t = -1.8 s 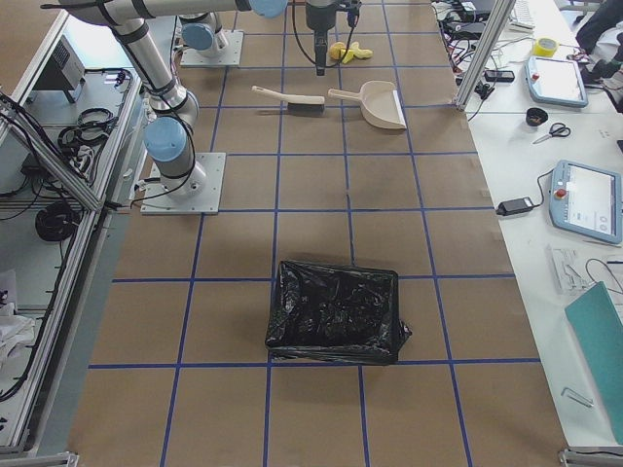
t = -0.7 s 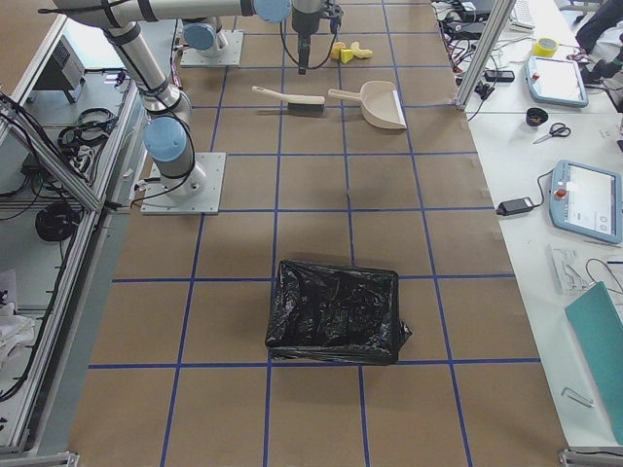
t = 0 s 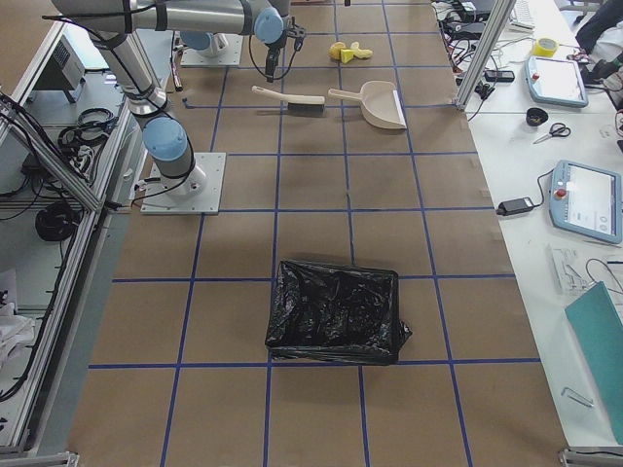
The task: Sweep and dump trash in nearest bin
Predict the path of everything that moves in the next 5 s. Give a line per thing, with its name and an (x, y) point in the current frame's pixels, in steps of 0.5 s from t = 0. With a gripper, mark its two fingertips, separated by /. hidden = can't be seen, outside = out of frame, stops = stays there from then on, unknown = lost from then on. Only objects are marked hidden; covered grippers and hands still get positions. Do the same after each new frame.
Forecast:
beige dustpan: (377, 104) (377, 104) (377, 104) (377, 104) (377, 104) (377, 104) (377, 106) (382, 93) (392, 69) (401, 44) (388, 24)
robot's left gripper: outside/(346, 7) (349, 30)/(352, 42) (349, 57)/(350, 70) (345, 76)/(347, 90) (342, 86)/(343, 100) (338, 90)/(339, 103) (338, 94)/(338, 103) (338, 95)/(338, 101) (352, 72)/(351, 78) (364, 29)/(362, 33) outside
robot's right gripper: (275, 66)/(270, 82) (268, 81)/(263, 95) (264, 88)/(260, 99) (262, 93)/(261, 98) (263, 92)/(262, 96) (260, 91)/(258, 95) (258, 92)/(256, 96) (261, 90)/(260, 94) (263, 90)/(262, 94) (263, 90)/(262, 94) (257, 96)/(256, 100)

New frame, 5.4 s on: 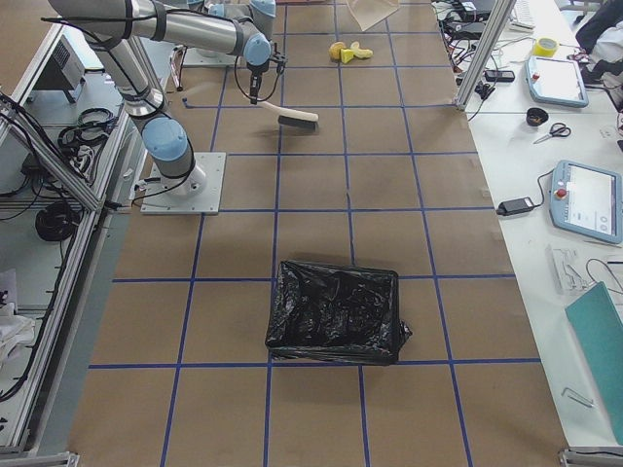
beige hand brush with dark bristles: (289, 114) (290, 114) (290, 114) (291, 115) (292, 115) (292, 115) (293, 115) (293, 115) (294, 113) (303, 101) (311, 90)
beige dustpan: (370, 6) (361, 9) (352, 13) (343, 16) (344, 20) stops
robot's right gripper: (254, 100)/(253, 104) (254, 105)/(253, 108) (255, 108)/(254, 112) (255, 110)/(254, 114) (256, 111)/(255, 114) (257, 112)/(256, 115) (257, 111)/(256, 117) (257, 113)/(256, 116) (258, 111)/(257, 115) (268, 102)/(267, 106) (274, 92)/(273, 95)

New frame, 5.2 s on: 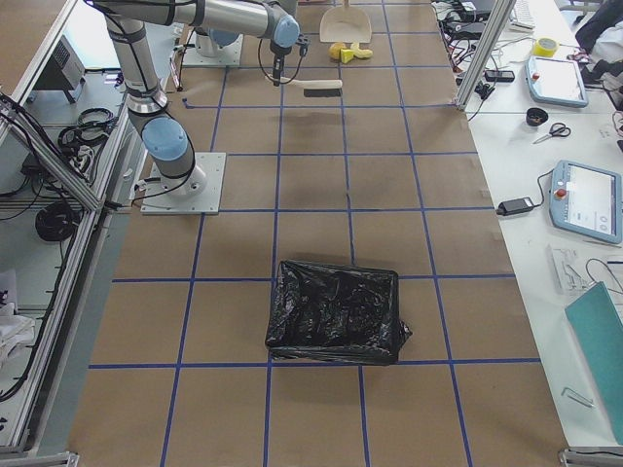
beige hand brush with dark bristles: (313, 86) (325, 70) (337, 54) (338, 46) (339, 38) (341, 33) (345, 35) (348, 38) (353, 42) (358, 46) (361, 48)
round tan potato-like piece: (337, 51) (337, 50) (338, 49) hidden hidden hidden hidden (333, 26) stops
yellow sponge piece: (346, 55) (346, 54) (346, 53) hidden hidden hidden hidden (342, 33) stops
robot's right gripper: (277, 82)/(276, 86) (293, 54)/(291, 57) (304, 45)/(302, 48) (302, 43)/(300, 46) (304, 39)/(303, 42) (306, 29)/(307, 34) (304, 23)/(305, 28) (311, 30)/(311, 34) (328, 42)/(326, 45) (334, 43)/(333, 46) (330, 39)/(329, 43)

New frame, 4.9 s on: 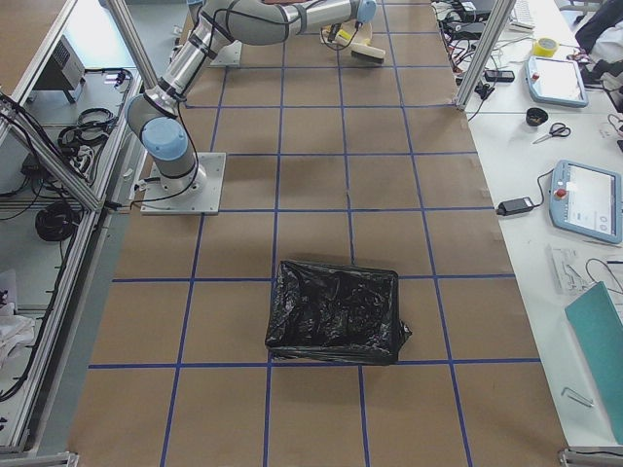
beige hand brush with dark bristles: (362, 50) (355, 44) (349, 39) (342, 33) (338, 49) (331, 67) (317, 86) (308, 95) (301, 95) stops
robot's right gripper: (331, 38)/(329, 42) (326, 41)/(327, 46) (309, 42)/(312, 46) (311, 35)/(312, 39) (319, 34)/(317, 38) (296, 62)/(296, 65) (281, 89)/(280, 93) (271, 90)/(271, 93) (267, 91)/(267, 94) stops

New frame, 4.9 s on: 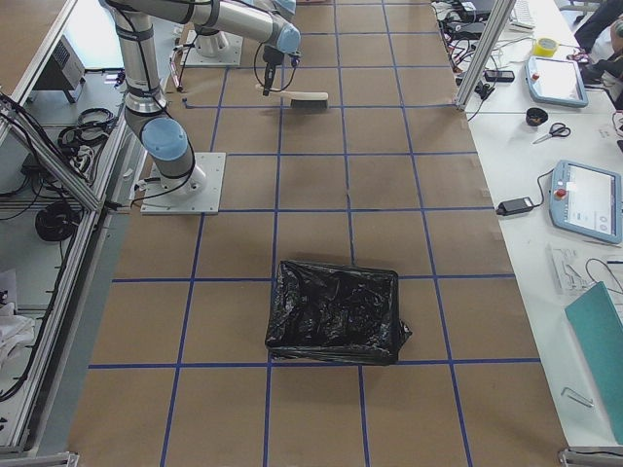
beige dustpan: hidden hidden hidden hidden hidden hidden hidden hidden hidden (397, 4) (392, 30)
robot's left gripper: outside outside outside outside outside outside outside outside outside outside (361, 4)/(360, 9)
robot's right gripper: (266, 93)/(265, 96) (265, 93)/(265, 96) (265, 91)/(265, 98) (266, 89)/(266, 98) (266, 91)/(266, 98) (267, 93)/(267, 96) (268, 91)/(268, 94) (268, 93)/(267, 97) (270, 89)/(268, 97) (281, 67)/(280, 80) (295, 55)/(297, 71)

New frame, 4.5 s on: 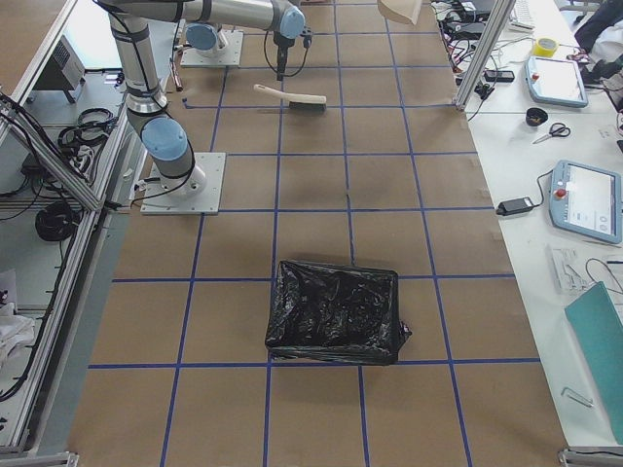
beige dustpan: (397, 3) (393, 28) (388, 54) (384, 79) (375, 93) (374, 97) (373, 98) (371, 99) stops
robot's left gripper: outside (361, 3)/(360, 7) (359, 30)/(358, 35) (346, 59)/(345, 64) (339, 73)/(337, 78) (339, 79)/(338, 84) (337, 81)/(337, 86) (334, 84)/(334, 89) (331, 86)/(330, 91) (335, 69)/(335, 82) (350, 28)/(353, 39)
robot's right gripper: (281, 68)/(280, 81) (294, 55)/(296, 71) (321, 51)/(324, 70) (338, 53)/(338, 73) (340, 54)/(340, 75) (340, 55)/(340, 75) (339, 56)/(339, 76) (339, 61)/(339, 82) (339, 63)/(340, 83) (339, 62)/(339, 82) (335, 52)/(338, 71)

